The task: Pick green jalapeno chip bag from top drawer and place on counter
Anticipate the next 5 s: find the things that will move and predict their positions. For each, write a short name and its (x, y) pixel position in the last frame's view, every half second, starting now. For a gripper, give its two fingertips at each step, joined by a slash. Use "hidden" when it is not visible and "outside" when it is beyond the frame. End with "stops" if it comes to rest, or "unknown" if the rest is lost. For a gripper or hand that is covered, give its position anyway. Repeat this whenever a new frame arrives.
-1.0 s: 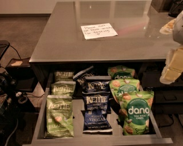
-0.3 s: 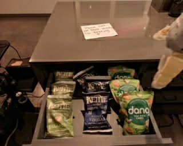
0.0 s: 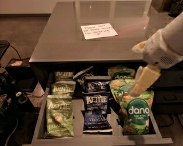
green jalapeno chip bag: (59, 117) (59, 117) (59, 117) (59, 117) (59, 117) (59, 117) (59, 117) (59, 117) (59, 117) (61, 115) (65, 108)
robot gripper: (132, 94)/(133, 50) (108, 100)/(114, 58) (96, 102)/(104, 61) (84, 109)/(95, 69) (71, 113)/(83, 75) (64, 115)/(75, 79) (61, 112)/(69, 84) (62, 111)/(67, 90) (62, 111)/(66, 96) (64, 105)/(66, 101) (66, 100)/(67, 95)

